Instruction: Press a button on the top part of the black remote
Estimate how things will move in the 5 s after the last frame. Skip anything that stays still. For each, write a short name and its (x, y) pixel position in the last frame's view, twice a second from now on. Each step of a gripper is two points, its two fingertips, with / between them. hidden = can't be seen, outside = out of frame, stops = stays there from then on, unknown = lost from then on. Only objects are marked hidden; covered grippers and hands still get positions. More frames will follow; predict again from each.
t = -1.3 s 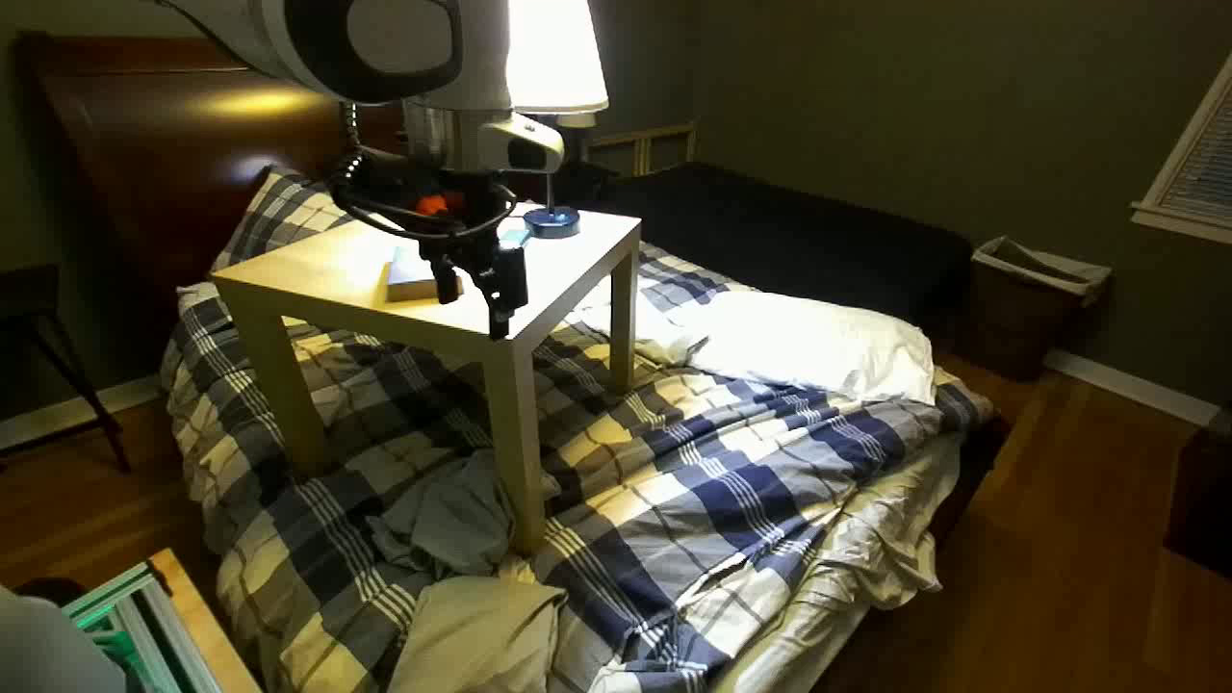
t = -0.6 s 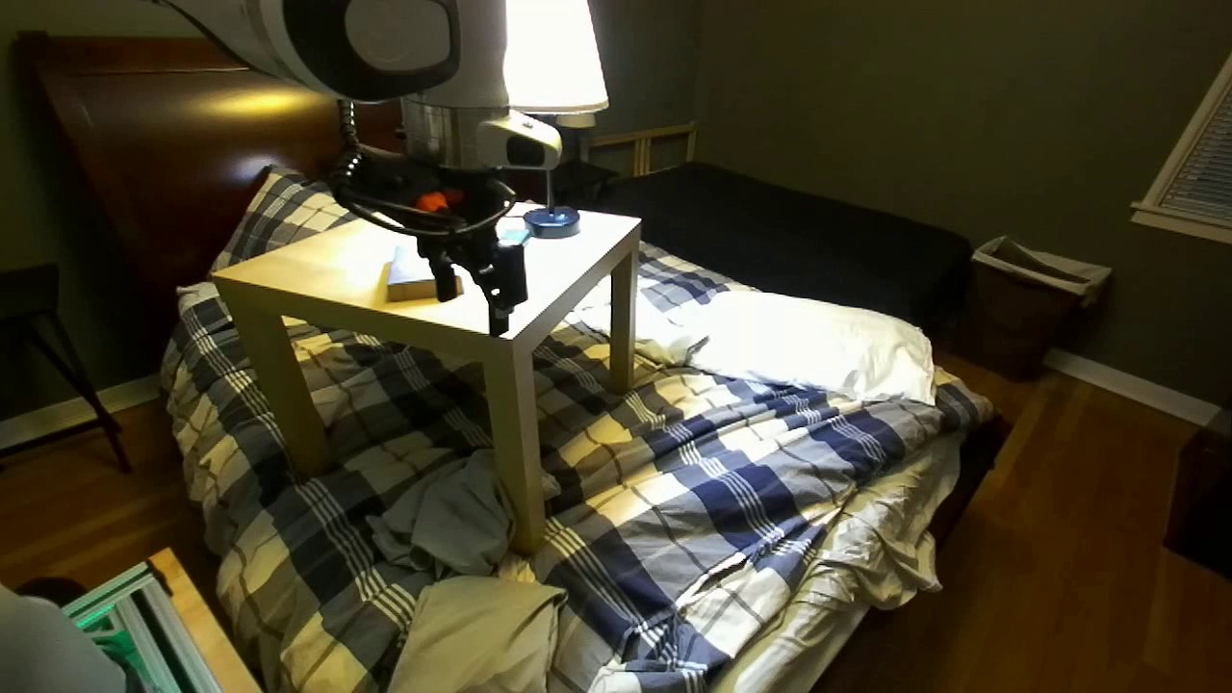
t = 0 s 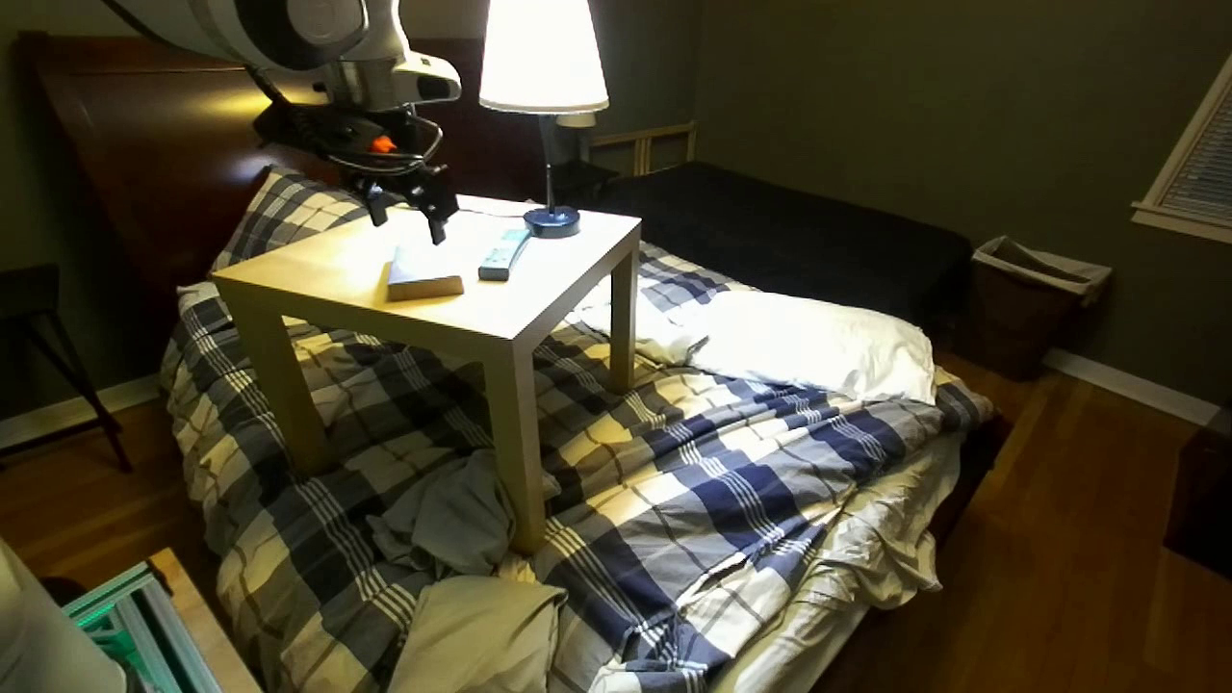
gripper: (441, 242)/(386, 226) (460, 196)/(424, 188) (475, 183)/(472, 182) (498, 195)/(498, 195) (509, 211)/(508, 211) (516, 215)/(516, 215) (517, 224)/(516, 224) (518, 225)/(518, 225) stops

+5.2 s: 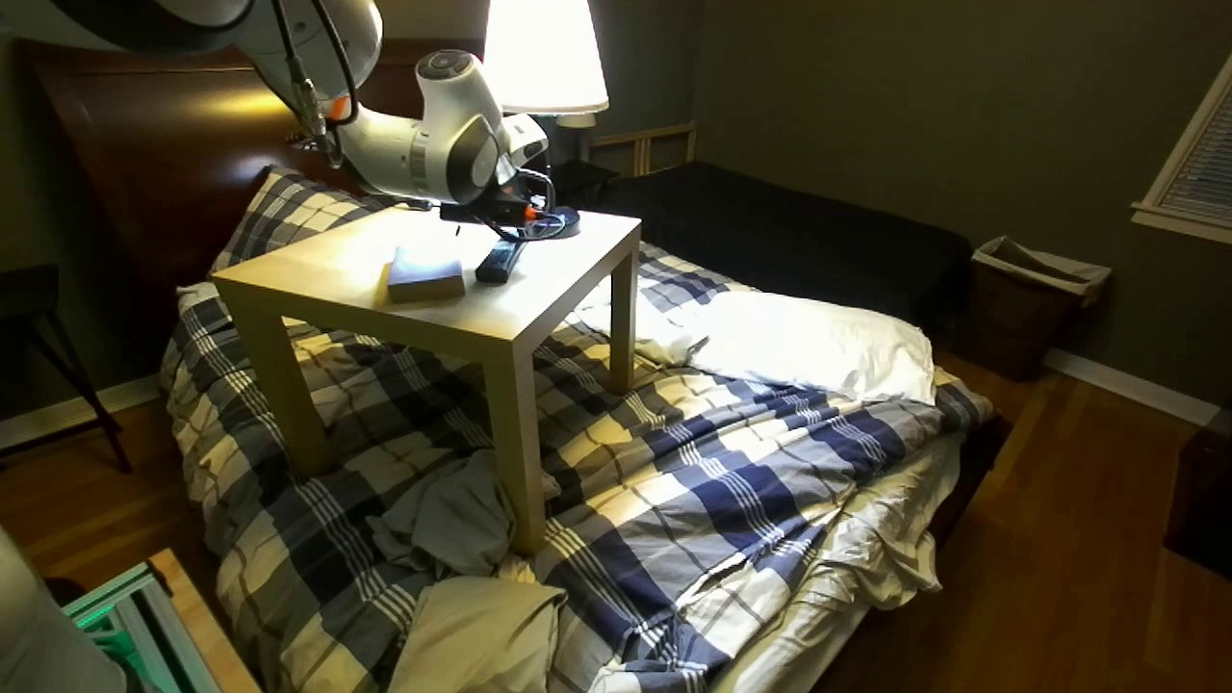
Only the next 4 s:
black remote: (502, 256) (499, 256) (494, 258) (489, 260) (482, 260) stops
gripper: (525, 231)/(524, 231) (521, 232)/(521, 232) (515, 234)/(515, 234) (512, 235)/(512, 235) (508, 235)/(508, 235) (490, 229)/(490, 229) (506, 201)/(495, 201) (486, 174)/(440, 166) (485, 163)/(420, 148)

